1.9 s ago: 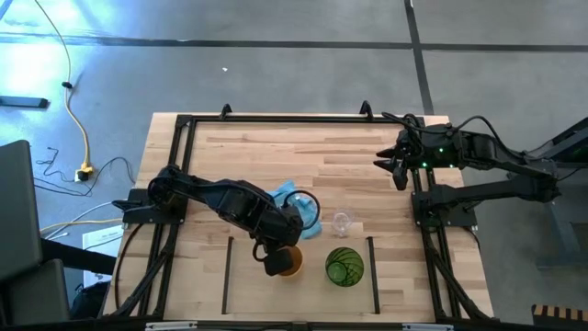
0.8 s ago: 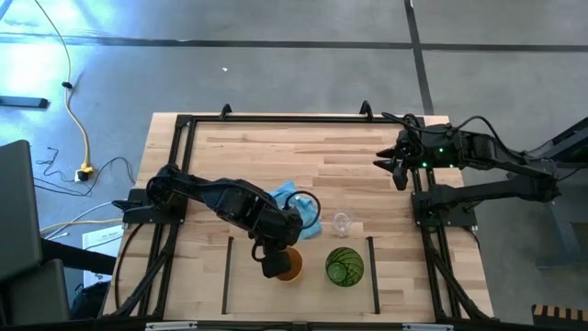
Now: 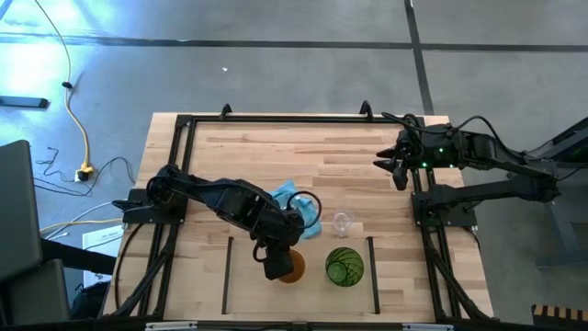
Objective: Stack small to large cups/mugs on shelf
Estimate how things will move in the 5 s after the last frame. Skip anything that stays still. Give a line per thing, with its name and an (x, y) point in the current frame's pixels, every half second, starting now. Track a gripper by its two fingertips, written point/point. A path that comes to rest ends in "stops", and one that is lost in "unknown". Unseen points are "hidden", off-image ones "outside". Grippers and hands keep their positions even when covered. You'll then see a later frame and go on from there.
robot's left gripper: (287, 250)/(288, 253) (287, 250)/(288, 254) (286, 247)/(287, 250) (288, 250)/(288, 254) (292, 251)/(293, 255) (293, 253)/(293, 256) (295, 254)/(296, 257) (295, 254)/(295, 258) (299, 251)/(299, 255) (311, 237)/(312, 241) (280, 183)/(281, 188)
robot's right gripper: (373, 163)/(376, 156) (373, 169)/(375, 161) (373, 173)/(375, 166) (373, 174)/(375, 167) (373, 174)/(375, 167) (373, 174)/(375, 167) (373, 174)/(375, 167) (373, 174)/(375, 167) (373, 174)/(375, 167) (373, 174)/(375, 167) (377, 178)/(378, 171)

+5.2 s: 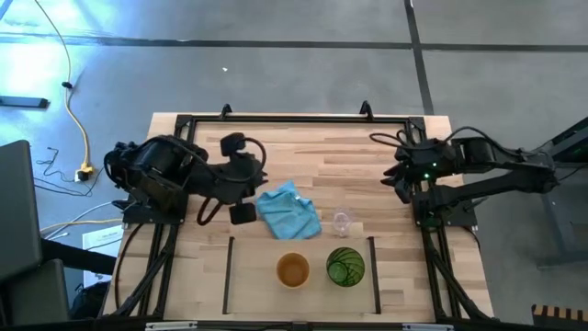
small clear cup: (342, 222) (342, 222) (342, 222) (342, 222) (342, 222) (342, 222) (342, 222) (341, 219) (334, 208) (331, 200) (331, 198)
robot's left gripper: (267, 175)/(268, 180) (264, 153)/(265, 157) (267, 156)/(269, 160) stops
robot's right gripper: (381, 181)/(383, 175) (382, 182)/(385, 175) (366, 190)/(367, 182) (360, 203)/(359, 194) (352, 208)/(350, 200) (347, 211)/(345, 203) (343, 212)/(341, 205) (337, 205)/(337, 202) (331, 194)/(331, 193) (327, 185)/(327, 184) (332, 190)/(332, 184)

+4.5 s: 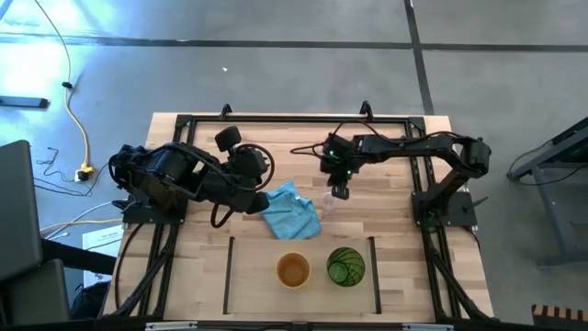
robot's left gripper: (267, 159)/(269, 163) (267, 159)/(269, 163) (259, 161)/(261, 165) (255, 154)/(256, 157) (275, 143)/(275, 146) (295, 154)/(295, 157) (312, 164)/(312, 167) (325, 174)/(325, 177) (329, 176)/(330, 178) (330, 183)/(330, 187) (328, 182)/(330, 191)
robot's right gripper: (327, 185)/(327, 184) (332, 190)/(332, 184) (327, 186)/(328, 180) (317, 172)/(317, 165) (314, 149)/(312, 141) (347, 140)/(342, 130) (387, 145)/(381, 135) (394, 147)/(388, 136) stops

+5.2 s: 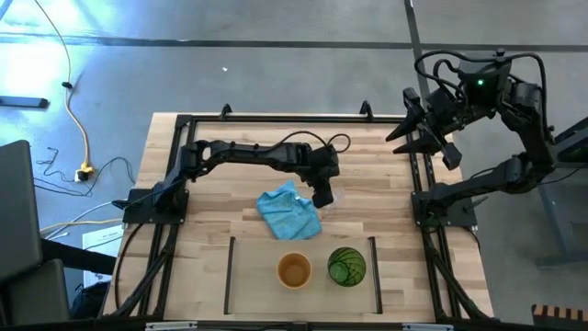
robot's left gripper: (329, 184)/(330, 192) (330, 182)/(332, 189) (330, 175)/(333, 182) (330, 166)/(334, 174) (324, 167)/(326, 175) (322, 173)/(323, 181) (328, 167)/(329, 176) (327, 169)/(328, 177) (326, 166)/(328, 174) (325, 170)/(327, 177) (322, 171)/(324, 178)
robot's right gripper: (394, 152)/(387, 141) (394, 152)/(387, 142) (394, 153)/(387, 142) (392, 146)/(386, 137) (391, 136)/(385, 127) (391, 142)/(384, 132) (398, 166)/(390, 156) (403, 177)/(394, 167) stops

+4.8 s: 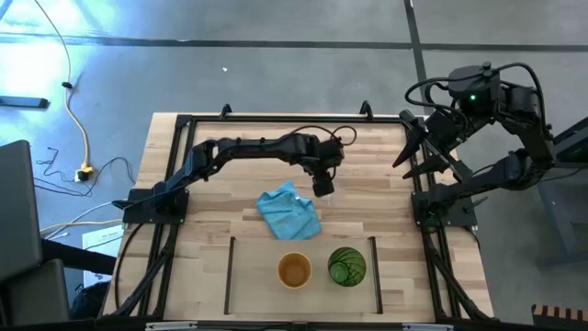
small clear cup: (327, 191) (327, 191) (327, 191) (326, 191) (322, 188) (312, 181) (302, 174) (294, 177) (293, 190) (288, 203) (275, 215)
robot's left gripper: (323, 169)/(325, 177) (322, 173)/(325, 180) (325, 176)/(326, 178) (322, 178)/(322, 178) (315, 168)/(315, 168) (308, 164)/(308, 164) (296, 156)/(296, 156) (285, 155)/(285, 155) (284, 170)/(284, 170) (284, 184)/(284, 184) (259, 190)/(259, 190)

